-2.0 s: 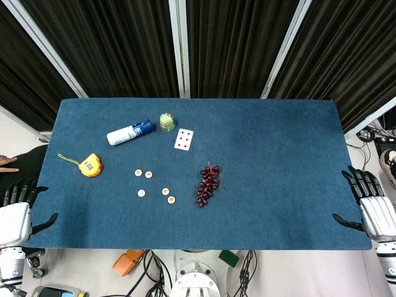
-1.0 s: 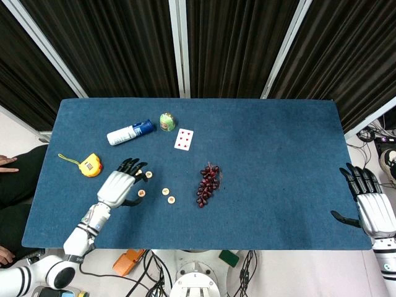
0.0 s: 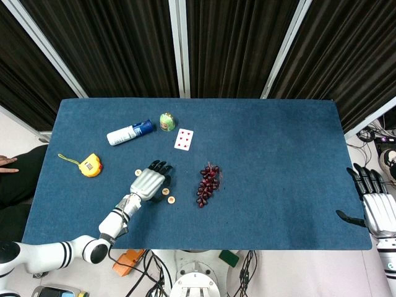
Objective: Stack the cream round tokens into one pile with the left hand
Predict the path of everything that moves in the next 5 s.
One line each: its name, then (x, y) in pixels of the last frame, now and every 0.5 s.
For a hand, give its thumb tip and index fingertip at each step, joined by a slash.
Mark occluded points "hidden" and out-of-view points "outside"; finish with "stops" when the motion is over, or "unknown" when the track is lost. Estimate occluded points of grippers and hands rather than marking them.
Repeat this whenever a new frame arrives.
cream round token: (165, 191) (165, 192) (166, 198) (171, 200) stops
cream round token: hidden hidden hidden hidden hidden hidden hidden (141, 193) (141, 193) (141, 192) (150, 193)
left robot hand: (163, 196)/(167, 187) (164, 197)/(167, 189) (164, 202)/(168, 194) (169, 204)/(172, 196) (169, 204)/(173, 195) (170, 205)/(173, 195) (166, 201)/(168, 188) (147, 197)/(149, 184) (141, 198)/(145, 186) (139, 197)/(142, 188) (149, 198)/(151, 188)

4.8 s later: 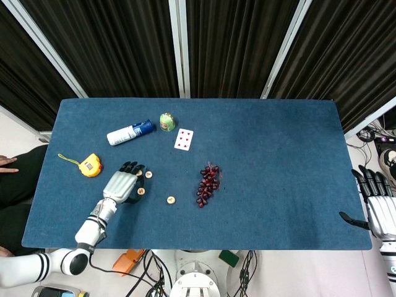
cream round token: (141, 191) (164, 195) (171, 199) stops
cream round token: (148, 174) hidden (148, 174) (148, 174) (148, 174) (148, 174) hidden (148, 174) (148, 174) (149, 174) (156, 182)
left robot hand: (140, 196)/(142, 187) (162, 200)/(165, 191) (170, 204)/(173, 194) (169, 204)/(172, 195) (169, 204)/(172, 195) (169, 204)/(172, 195) (167, 196)/(169, 186) (157, 183)/(159, 172) (149, 179)/(150, 169) (147, 179)/(149, 170) (155, 187)/(157, 177)

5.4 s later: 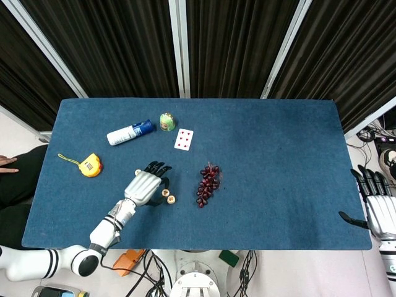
cream round token: (165, 192) (173, 198) stops
cream round token: (138, 173) (138, 173) (138, 173) (138, 173) (138, 173) hidden (138, 173) (138, 173) (142, 176) (158, 188) (172, 198)
left robot hand: (163, 197)/(166, 188) (171, 203)/(174, 193) (170, 203)/(174, 194) (170, 204)/(173, 194) (165, 197)/(167, 186) (150, 183)/(151, 173) (137, 178)/(138, 168) (137, 178)/(138, 169) (141, 180)/(141, 172) (157, 192)/(158, 183) (170, 202)/(172, 193)

